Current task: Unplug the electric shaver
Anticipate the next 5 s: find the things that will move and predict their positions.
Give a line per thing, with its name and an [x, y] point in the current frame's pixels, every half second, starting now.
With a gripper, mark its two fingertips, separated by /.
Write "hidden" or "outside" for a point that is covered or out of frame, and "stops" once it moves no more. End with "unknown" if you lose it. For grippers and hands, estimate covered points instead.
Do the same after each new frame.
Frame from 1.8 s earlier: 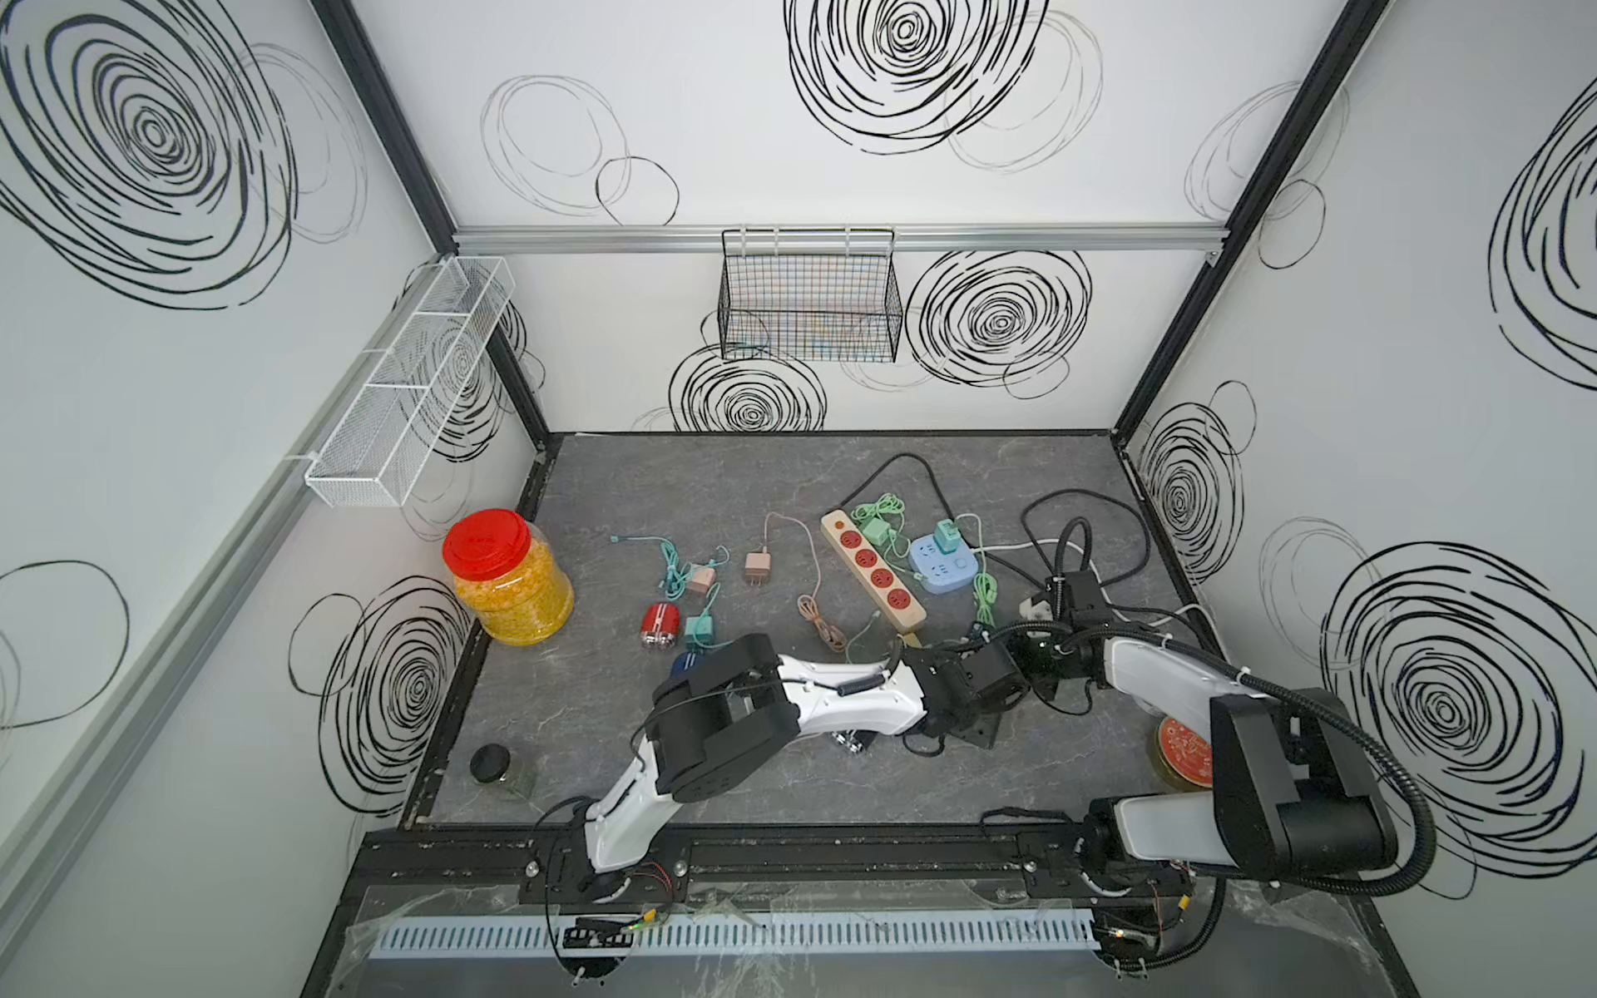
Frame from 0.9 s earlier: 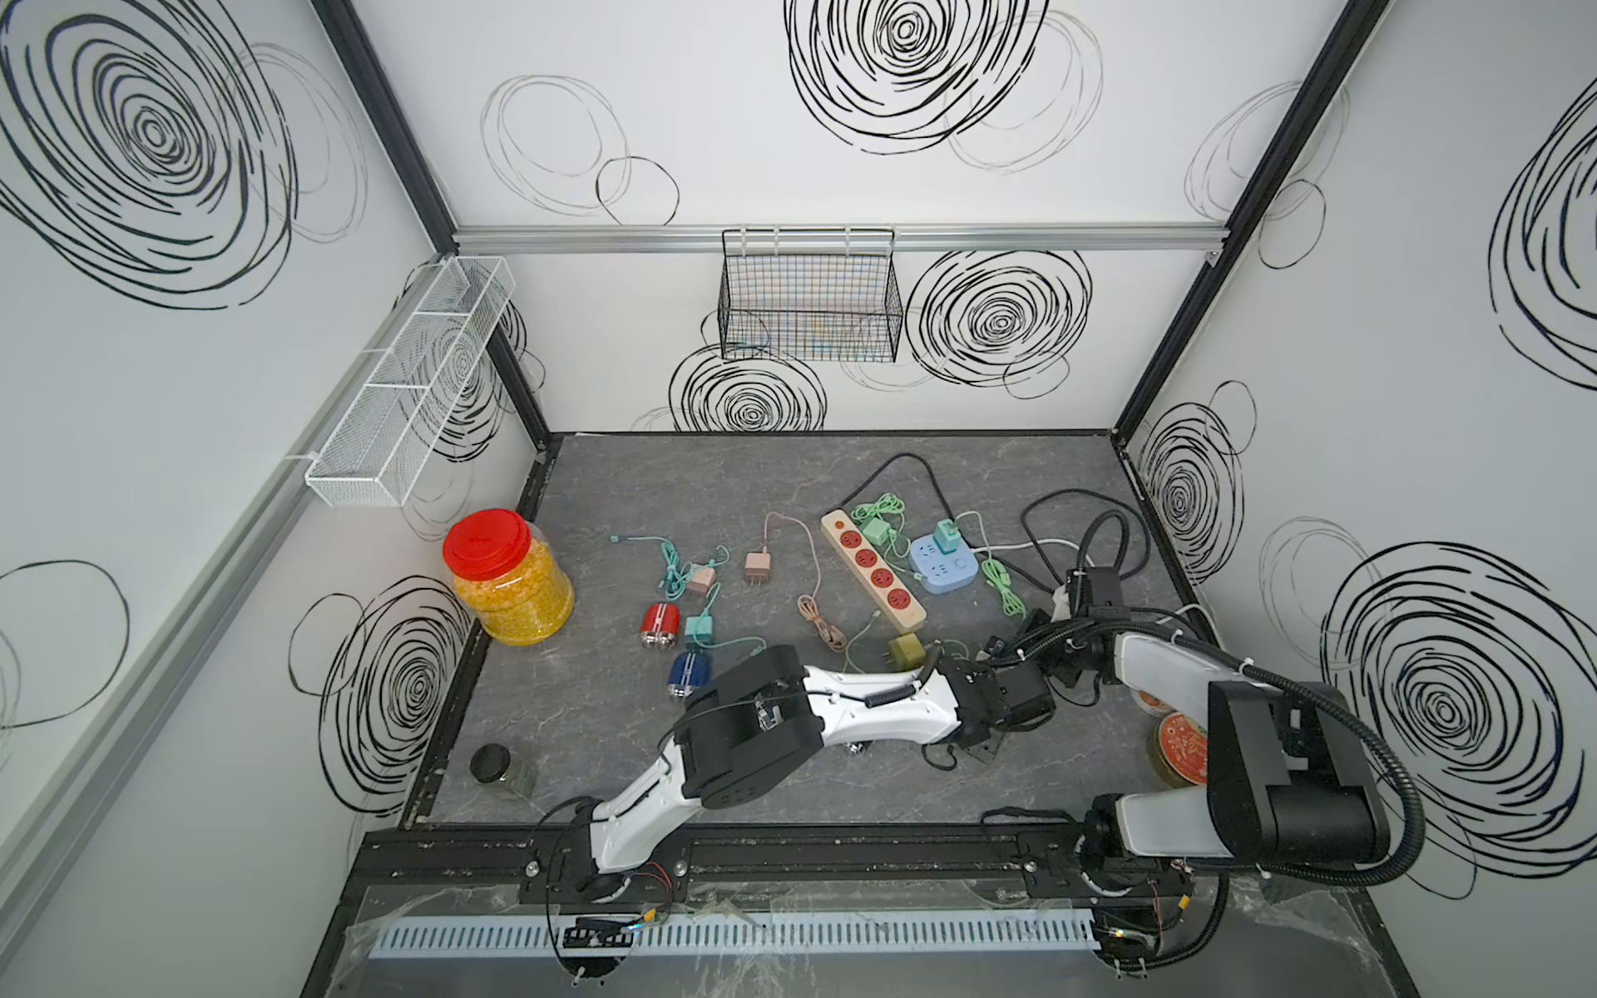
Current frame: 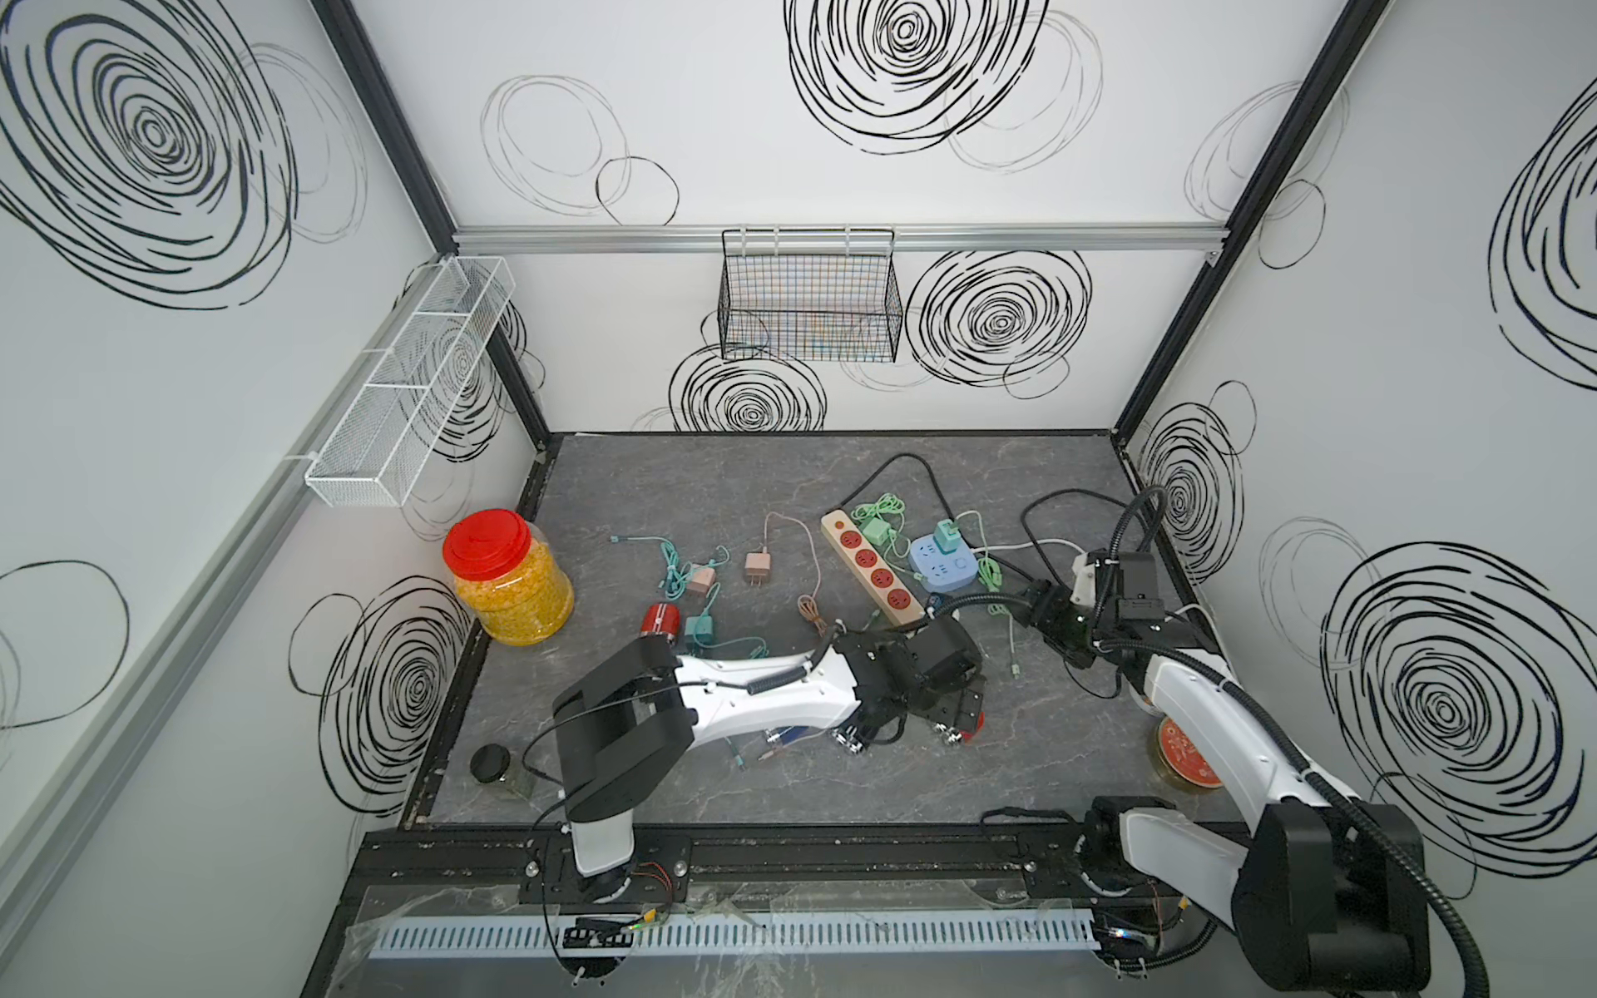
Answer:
robot's left gripper: [912, 675]/[977, 695] [895, 572]/[925, 573] [933, 535]/[935, 535] [933, 552]/[933, 552] [929, 557]/[930, 556] [934, 554]/[935, 554] [927, 552]/[928, 551] [929, 546]/[929, 545] [933, 551]/[933, 551] stops
robot's right gripper: [1006, 604]/[1040, 631] [990, 557]/[1015, 570] [947, 544]/[979, 554] [943, 536]/[970, 543] [937, 523]/[962, 528] [936, 522]/[953, 523] [931, 528]/[954, 527] [937, 529]/[951, 528] [940, 533]/[954, 532] [945, 530]/[959, 531] [945, 517]/[959, 517]

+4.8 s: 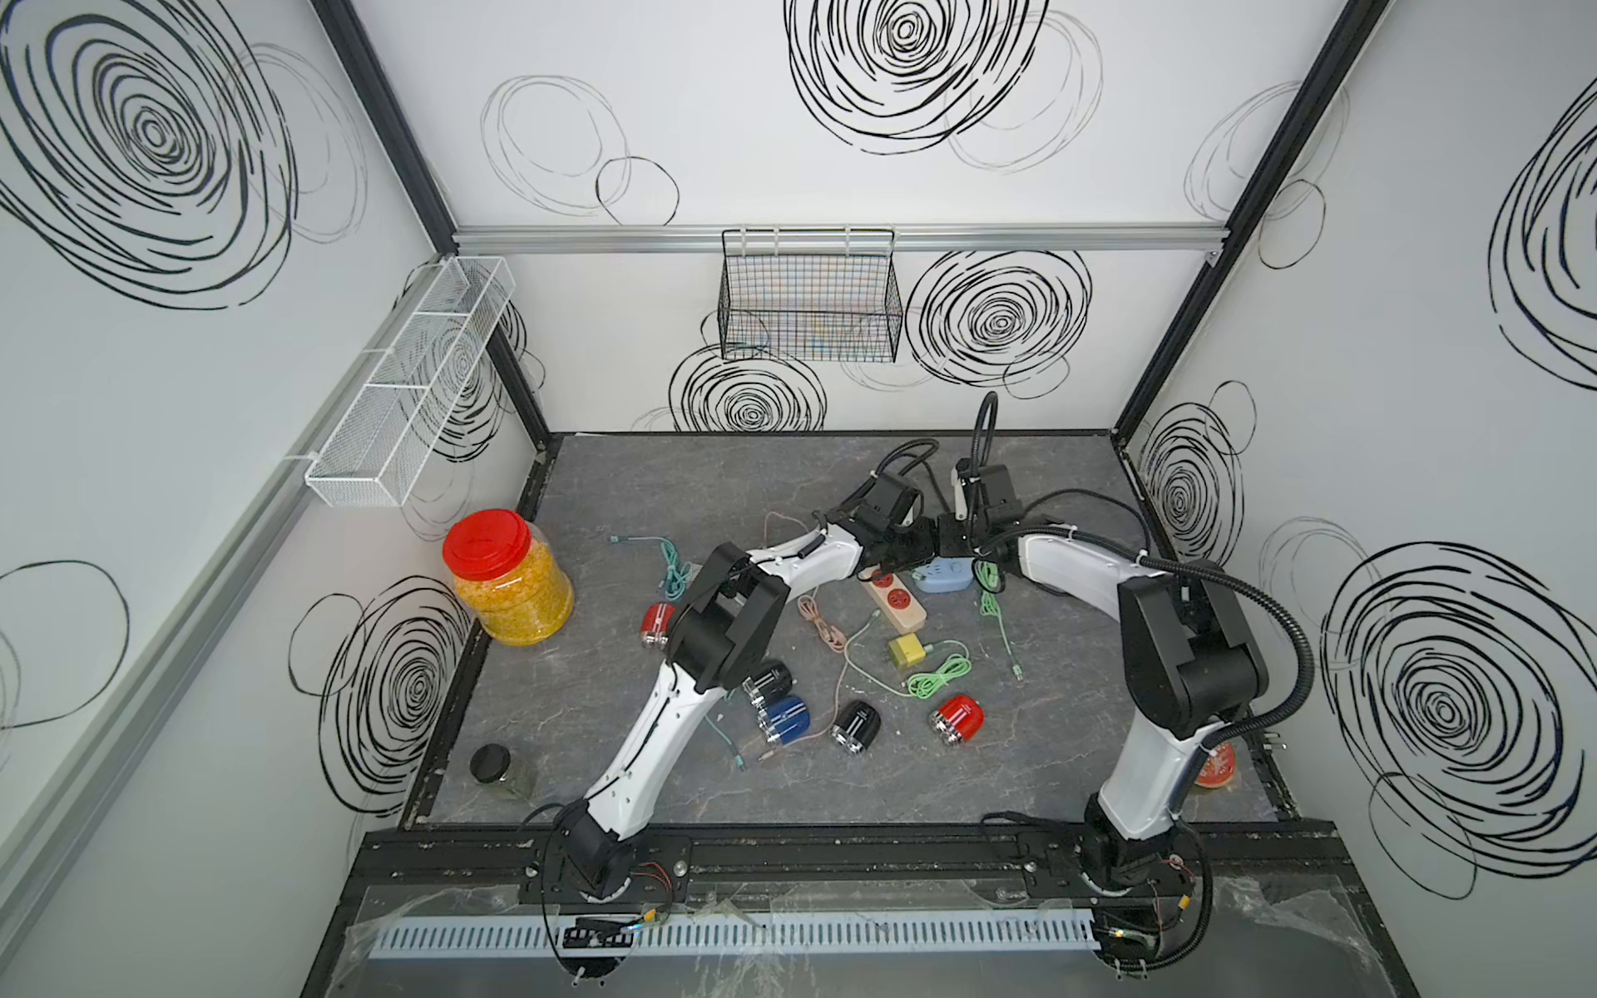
green charging cable: [991, 591] [994, 591] [998, 591] [1009, 616] [1020, 637] [1031, 639] stops
robot's left gripper: [938, 557]/[939, 556] [939, 558]/[939, 558] [936, 559]/[941, 557] [946, 524]/[959, 520] [936, 524]/[951, 519] [899, 536]/[936, 525] [873, 529]/[926, 512] [790, 531]/[840, 511] [660, 579]/[712, 555] [593, 584]/[649, 555] [584, 582]/[647, 566]
robot's right gripper: [940, 531]/[954, 531] [954, 506]/[969, 506] [996, 533]/[1012, 537] [1016, 588]/[1029, 596] [988, 604]/[998, 614] [976, 605]/[990, 623] [977, 591]/[1007, 626] [999, 576]/[1046, 608] [1041, 551]/[1098, 579] [1056, 562]/[1116, 586] [1054, 558]/[1114, 576]

